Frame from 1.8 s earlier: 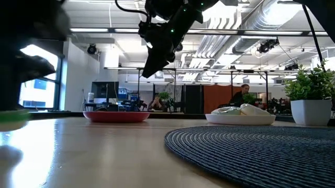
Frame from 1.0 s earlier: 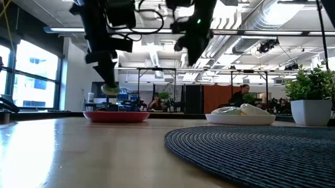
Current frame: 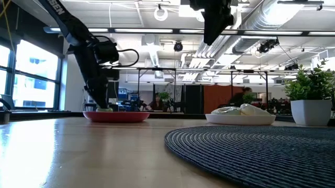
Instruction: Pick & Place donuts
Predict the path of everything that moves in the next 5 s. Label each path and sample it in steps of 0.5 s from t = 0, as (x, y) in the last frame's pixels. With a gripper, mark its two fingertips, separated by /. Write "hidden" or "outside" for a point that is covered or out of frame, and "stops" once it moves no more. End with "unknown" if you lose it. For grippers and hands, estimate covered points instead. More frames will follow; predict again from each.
yellow donut: hidden hidden hidden hidden hidden hidden hidden hidden hidden (141, 85) (135, 93)
dark blue round woven placemat: (287, 150) (287, 150) (287, 150) (287, 150) (287, 150) (287, 150) (287, 151) (279, 153) stops
robot's right gripper: (207, 44)/(209, 46) (202, 47)/(204, 48) (237, 58)/(236, 61) (315, 69)/(306, 73) outside outside outside outside (234, 75)/(234, 75) (152, 70)/(152, 70) (133, 94)/(133, 94)

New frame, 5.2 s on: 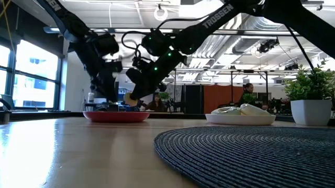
yellow donut: (130, 99) (125, 96) (120, 93) (119, 98) (119, 103) (118, 105) (120, 112) (120, 112) hidden hidden hidden
robot's left gripper: (114, 104)/(116, 103) (114, 67)/(116, 66) (114, 69)/(115, 66) (109, 74)/(111, 71) (110, 93)/(113, 90) (110, 105)/(113, 103) (108, 109)/(111, 107) (115, 103)/(119, 101) (109, 114)/(114, 114) (117, 108)/(122, 106) (111, 68)/(114, 65)
robot's right gripper: (130, 99)/(130, 99) (125, 99)/(125, 99) (119, 91)/(119, 91) (121, 104)/(122, 105) (119, 103)/(123, 104) (116, 101)/(120, 103) (120, 108)/(124, 109) (120, 108)/(124, 109) (122, 106)/(126, 107) (121, 103)/(125, 104) (145, 53)/(147, 54)

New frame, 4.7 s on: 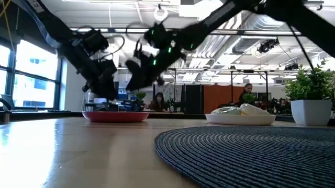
robot's left gripper: (115, 102)/(119, 100) (94, 47)/(96, 43) (89, 46)/(91, 40) (87, 43)/(89, 37) (86, 49)/(88, 45) (89, 64)/(91, 60) (93, 63)/(94, 58) (92, 60)/(90, 53) stops
robot's right gripper: (124, 92)/(127, 92) (172, 35)/(173, 36) (222, 31)/(222, 32) (247, 37)/(247, 38) (250, 42)/(250, 42) (250, 47)/(250, 47) (250, 50)/(250, 50) stops

